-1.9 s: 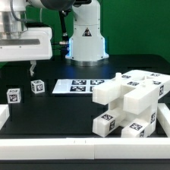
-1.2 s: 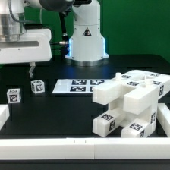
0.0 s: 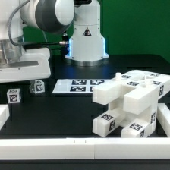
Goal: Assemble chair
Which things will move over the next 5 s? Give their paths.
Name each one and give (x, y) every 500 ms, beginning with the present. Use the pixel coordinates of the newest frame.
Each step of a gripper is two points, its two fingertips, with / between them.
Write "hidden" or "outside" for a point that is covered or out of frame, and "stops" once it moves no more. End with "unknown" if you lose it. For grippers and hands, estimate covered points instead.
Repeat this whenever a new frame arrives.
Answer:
white tagged cube nut: (14, 96) (14, 96) (21, 91) (37, 75) (63, 62) (94, 56) (113, 57) (148, 61) (149, 66) (148, 70) (150, 71)
gripper: (2, 96)/(26, 93) (3, 97)/(22, 95) (17, 91)/(28, 90) (40, 66)/(52, 65) (54, 61)/(67, 60) (94, 57)/(108, 57) (112, 56)/(126, 56) (139, 60)/(155, 61) (143, 67)/(158, 68) (141, 71)/(156, 72) (144, 71)/(159, 72)

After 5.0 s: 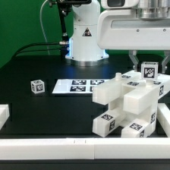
white tagged cube nut: (150, 71) (148, 75) (148, 76) (147, 76) (147, 76) (150, 77) (150, 77) (150, 77) (153, 76) (149, 77) (149, 79)
gripper: (144, 71)/(159, 72) (142, 76)/(156, 77) (142, 76)/(157, 77) (142, 76)/(157, 77) (144, 76)/(156, 79) (142, 76)/(162, 80) (138, 74)/outside (137, 77)/(168, 76) (146, 76)/(160, 76) (144, 77)/(159, 78) (146, 79)/(157, 79)

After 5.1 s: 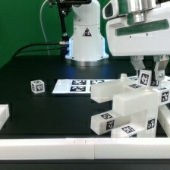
white tagged cube nut: (149, 79) (147, 80) (145, 80) (144, 81) (144, 81) (143, 81) (144, 81) (147, 83) stops
white chair assembly: (133, 105) (132, 105) (131, 106) (130, 106) (130, 106) (129, 106) (131, 106) (133, 107) stops
gripper: (147, 79)/(157, 80) (143, 80)/(150, 80) (133, 80)/(157, 81) (125, 78)/(160, 78) (127, 81)/(163, 79) (136, 80)/(154, 80) (139, 80)/(152, 82) (146, 81)/(154, 83) (134, 80)/(167, 84) (128, 84)/(165, 84) (137, 84)/(157, 85)

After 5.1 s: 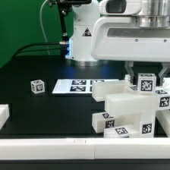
white tagged cube nut: (147, 83) (145, 83) (149, 84) (150, 86) (150, 86) (149, 86) (148, 86) (148, 86) (150, 87) stops
white chair assembly: (133, 107) (132, 107) (135, 107) (135, 108) (135, 108) (135, 108) (135, 108) (135, 109) (136, 109) stops
gripper: (139, 84)/(155, 85) (139, 84)/(154, 86) (148, 85)/(157, 88) (137, 83)/(167, 89) (133, 85)/outside (135, 87)/(164, 88) (141, 87)/(158, 89) (143, 86)/(155, 90) (141, 86)/(160, 93) (134, 86)/outside (132, 88)/(168, 89)

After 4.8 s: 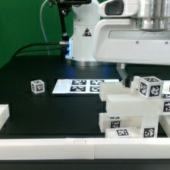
gripper: (133, 87)/outside (139, 88)/(163, 89) (144, 87)/(160, 89) (145, 86)/(155, 91) (139, 86)/(163, 94) (136, 88)/outside (137, 90)/(167, 91) (144, 89)/(160, 91) (147, 89)/(158, 93) (142, 88)/(165, 95) (132, 89)/(168, 93)

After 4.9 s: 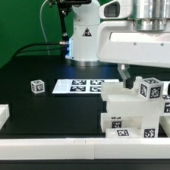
white tagged cube nut: (151, 89) (147, 88) (142, 87) (143, 87) (145, 88) (149, 89) (152, 89) (151, 88) (150, 88) (146, 88) (137, 89)
white chair assembly: (137, 110) (136, 109) (134, 109) (136, 110) (138, 110) (141, 110) (144, 110) (143, 109) (143, 109) (142, 109) (139, 111)
gripper: (133, 88)/(168, 93) (125, 90)/(163, 91) (135, 90)/(152, 91) (134, 90)/(148, 92) (139, 89)/(148, 93) (145, 89)/(147, 93) (144, 86)/(153, 93) (138, 87)/(165, 94) (132, 90)/(168, 94) (139, 91)/(153, 94) (128, 91)/(138, 95)

